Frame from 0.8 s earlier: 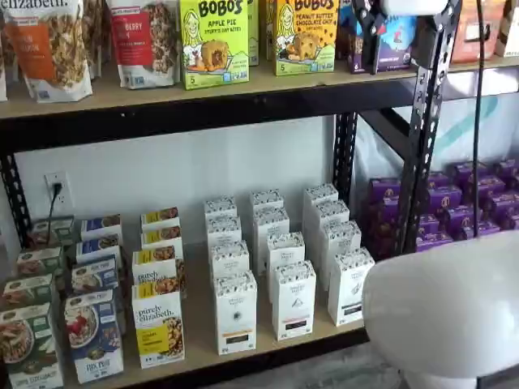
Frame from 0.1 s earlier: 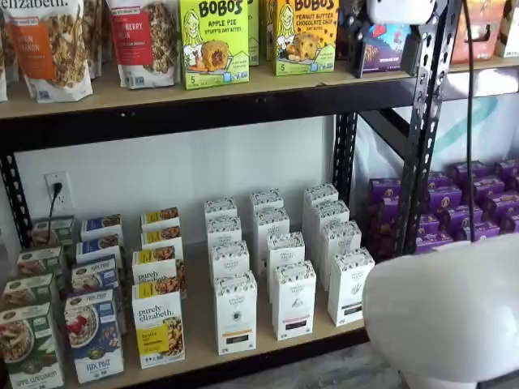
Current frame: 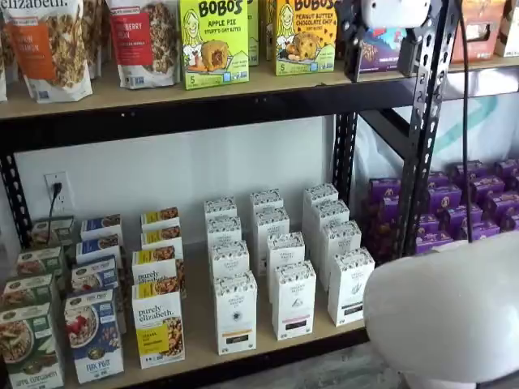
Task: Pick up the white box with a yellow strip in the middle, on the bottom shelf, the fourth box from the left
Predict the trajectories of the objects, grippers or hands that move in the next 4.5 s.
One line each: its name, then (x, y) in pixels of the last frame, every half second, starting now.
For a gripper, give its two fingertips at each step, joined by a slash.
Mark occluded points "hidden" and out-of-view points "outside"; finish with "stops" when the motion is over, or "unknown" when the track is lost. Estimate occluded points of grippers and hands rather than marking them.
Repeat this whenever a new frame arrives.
gripper: (353, 74)/(402, 71) (330, 93)/(376, 88) (309, 122)/(355, 116) (285, 153)/(329, 144) (266, 185)/(308, 176) (251, 202)/(291, 194) (245, 214)/(283, 206) (237, 232)/(273, 224) (233, 247)/(267, 238) (228, 259)/(261, 251)

